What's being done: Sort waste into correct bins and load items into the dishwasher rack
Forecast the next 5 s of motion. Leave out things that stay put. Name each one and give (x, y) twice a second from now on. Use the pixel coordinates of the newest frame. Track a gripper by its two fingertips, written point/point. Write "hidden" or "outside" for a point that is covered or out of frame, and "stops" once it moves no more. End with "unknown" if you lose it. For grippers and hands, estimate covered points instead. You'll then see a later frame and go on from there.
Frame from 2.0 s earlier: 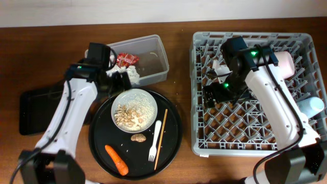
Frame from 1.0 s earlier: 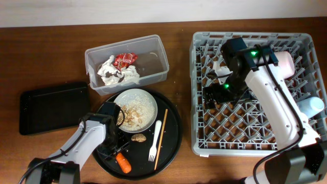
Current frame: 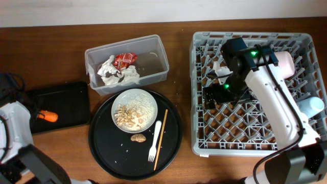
orange carrot: (43, 115) (40, 121) hidden (40, 121) stops
brown nut-like food piece: (138, 138) (138, 138) (138, 138) (138, 138) (139, 138) (140, 139) hidden hidden hidden hidden (49, 96)
robot's left gripper: (32, 114)/(34, 109) (30, 124)/(36, 111) (109, 100)/(126, 98) (133, 136)/(148, 143) (134, 139)/(149, 145) (139, 136)/(150, 141) (143, 137)/(144, 138) (111, 107)/(111, 107) (45, 98)/(45, 98) (39, 101)/(60, 86) (140, 101)/(164, 104)

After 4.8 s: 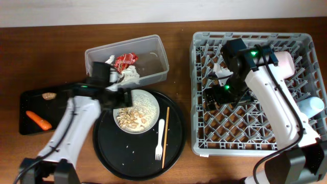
orange carrot: (40, 121) (40, 121) (40, 121) (40, 121) (40, 121) (39, 121) (37, 120) (33, 120) stops
small grey plate: (136, 111) (136, 111) (136, 111) (136, 111) (136, 111) (134, 112) (130, 112) (124, 113) (110, 109) (88, 103) (62, 94)
rice and peanut shells: (136, 114) (136, 114) (136, 114) (136, 114) (136, 114) (134, 114) (130, 115) (124, 116) (110, 113) (88, 106) (62, 101)
white plastic fork: (160, 140) (160, 140) (160, 140) (160, 140) (160, 140) (157, 140) (153, 141) (148, 143) stops
wooden chopstick: (166, 137) (166, 137) (166, 137) (166, 137) (166, 137) (163, 138) (159, 139) (153, 141) stops
round black tray: (139, 135) (139, 135) (139, 135) (139, 135) (139, 135) (137, 135) (133, 135) (128, 136) stops
rectangular black tray: (55, 108) (55, 108) (55, 108) (55, 108) (55, 108) (54, 108) (52, 107) (48, 107) stops
robot's left gripper: (105, 102)/(129, 98) (157, 103)/(175, 105) (159, 111)/(176, 109) (154, 112)/(171, 110) (158, 110)/(175, 109) (155, 111)/(165, 111) (157, 110)/(158, 110) (145, 114)/(145, 114) (144, 109)/(144, 109) (105, 95)/(105, 95) (81, 80)/(81, 80)

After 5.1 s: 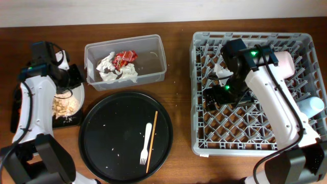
small grey plate: (62, 94) (69, 86) (56, 80) (82, 95) (108, 111) (127, 117) (130, 114) (130, 114) (153, 99) (191, 74) (228, 49)
robot's left gripper: (80, 79)/(80, 79) (75, 74)/(75, 74) (52, 71)/(52, 71) (50, 76)/(50, 76) (93, 75)/(93, 75) (149, 121)/(149, 121) (138, 115)/(153, 119) (67, 122)/(92, 110) stops
robot's right gripper: (207, 110)/(232, 106) (207, 110)/(232, 106) (207, 110)/(232, 106) (207, 111)/(232, 107) (207, 110)/(232, 106) (207, 109)/(232, 106) (205, 108)/(230, 105) (145, 115)/(166, 105) (145, 117)/(158, 112) (151, 114)/(151, 114) (224, 63)/(225, 63)

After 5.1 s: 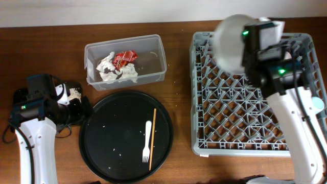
small grey plate: (236, 44) (248, 63) (247, 64) (247, 65) (242, 65) (236, 65) stops
white plastic fork: (147, 142) (147, 142) (147, 142) (147, 142) (147, 142) (147, 142) (151, 138) (159, 133) (164, 129) stops
wooden chopstick: (153, 140) (153, 140) (153, 140) (153, 140) (153, 140) (153, 140) (157, 135) (163, 129) (169, 123) (170, 122) (170, 111)
round black tray: (126, 137) (126, 137) (126, 137) (126, 137) (126, 137) (126, 137) (130, 136) (137, 134) (143, 133) stops
robot's right gripper: (266, 49)/(267, 49) (271, 57)/(271, 57) (244, 56)/(257, 55) (264, 71)/(265, 71) (245, 69)/(252, 70) (170, 113)/(181, 108) (155, 140)/(165, 138) (158, 134)/(169, 130) (169, 120)/(181, 116) (169, 127)/(176, 124) (171, 121)/(171, 121)

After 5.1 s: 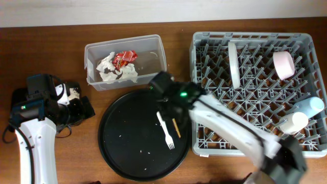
white plastic fork: (166, 130) (166, 130) (166, 130) (166, 130) (166, 127) (174, 111) (201, 109) (199, 111) stops
wooden chopstick: (170, 108) (208, 99) (202, 107) stops
robot's left gripper: (67, 122)/(91, 109) (67, 122)/(91, 109) (67, 122)/(91, 109) (67, 122)/(91, 109) (67, 122)/(91, 109) (67, 122)/(91, 109) (67, 122)/(91, 109) (102, 100)/(128, 100) (78, 119)/(108, 117) (75, 127)/(106, 126) (75, 128)/(106, 127)
robot's right gripper: (170, 109)/(171, 109) (203, 100)/(203, 100) (199, 105)/(207, 105) (160, 130)/(169, 126) (164, 131)/(168, 130) (178, 92)/(179, 92) (202, 103)/(204, 103) (212, 76)/(229, 78) (242, 99)/(270, 104) (241, 102)/(268, 107) (234, 110)/(262, 108)

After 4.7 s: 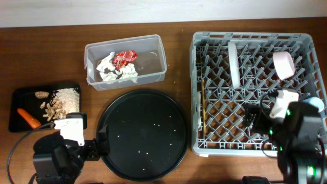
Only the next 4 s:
robot's left gripper: (75, 127)/(106, 127) (75, 128)/(106, 127) (75, 128)/(106, 127) (75, 128)/(106, 127) (82, 119)/(111, 120) stops
robot's right gripper: (246, 104)/(275, 109) (235, 107)/(263, 105) (229, 112)/(256, 110) stops

